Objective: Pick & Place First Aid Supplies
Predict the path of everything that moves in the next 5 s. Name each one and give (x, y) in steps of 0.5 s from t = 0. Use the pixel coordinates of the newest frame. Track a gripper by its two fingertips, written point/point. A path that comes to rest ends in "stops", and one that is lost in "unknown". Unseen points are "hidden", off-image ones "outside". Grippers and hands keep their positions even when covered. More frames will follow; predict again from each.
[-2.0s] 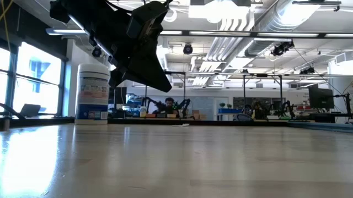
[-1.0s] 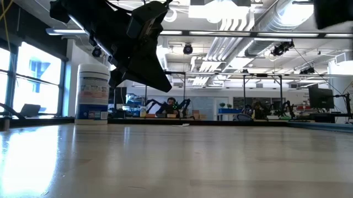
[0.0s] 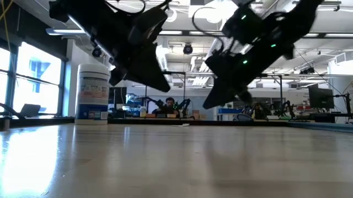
small white and orange packet: (181, 125) (181, 125) (181, 125) (181, 125) (181, 124) (183, 123) (191, 124) (202, 126) (207, 126) stops
robot's left gripper: (170, 90)/(170, 90) (161, 98)/(161, 98) (163, 97)/(163, 97) (165, 92)/(165, 92) (171, 86)/(171, 86) (171, 86)/(171, 86) (171, 87)/(171, 87) stops
robot's right gripper: (203, 107)/(203, 107) (185, 108)/(185, 108) (188, 116)/(193, 118) (184, 118)/(189, 121) (180, 120)/(184, 122) (187, 125)/(192, 126) (207, 126)/(212, 126) (209, 121)/(215, 121) (213, 132)/(220, 133) (210, 127)/(215, 128) (214, 129)/(215, 129)

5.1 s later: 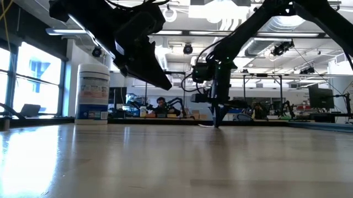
small white and orange packet: (208, 126) (201, 105) (196, 90) (199, 88) (202, 89) (196, 85) (189, 81) (149, 55) hidden hidden hidden
robot's left gripper: (171, 89)/(171, 89) (168, 90)/(168, 90) (162, 85)/(162, 85) (181, 89)/(181, 89) (189, 88)/(193, 83) (191, 85)/(195, 79) (193, 82)/(193, 82) (173, 66)/(173, 66) outside outside outside
robot's right gripper: (214, 129)/(214, 129) (211, 105)/(211, 105) (213, 82)/(213, 82) (216, 82)/(216, 82) (217, 82)/(217, 82) (204, 73)/(204, 73) (204, 73)/(204, 73) (215, 32)/(216, 34) (216, 24)/(217, 28) (212, 23)/(214, 26) (211, 21)/(213, 25)

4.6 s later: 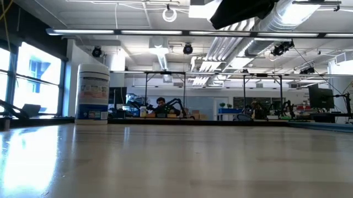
robot's left gripper: outside outside outside (63, 53)/(49, 44) (173, 37)/(176, 29) (170, 70)/(172, 65) (136, 59)/(138, 58) (118, 59)/(121, 57) (109, 66)/(111, 62) (97, 70)/(98, 66) (95, 64)/(94, 60)
robot's right gripper: (212, 22)/(214, 26) (211, 22)/(213, 26) (210, 22)/(213, 25) (208, 18)/(212, 20) (213, 22)/(213, 26) (205, 50)/(206, 52) (230, 46)/(230, 49) (266, 27)/(264, 33) (275, 46)/(272, 52) (276, 40)/(273, 47) (270, 41)/(266, 47)

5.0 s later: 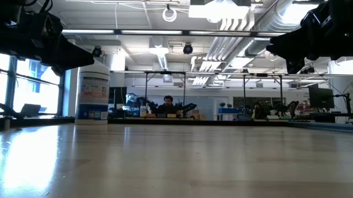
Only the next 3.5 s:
robot's left gripper: (95, 64)/(94, 60) (95, 65)/(94, 60) (95, 69)/(94, 65) stops
robot's right gripper: (270, 41)/(266, 47) (269, 42)/(266, 47) (272, 48)/(269, 53) (272, 51)/(269, 56) stops

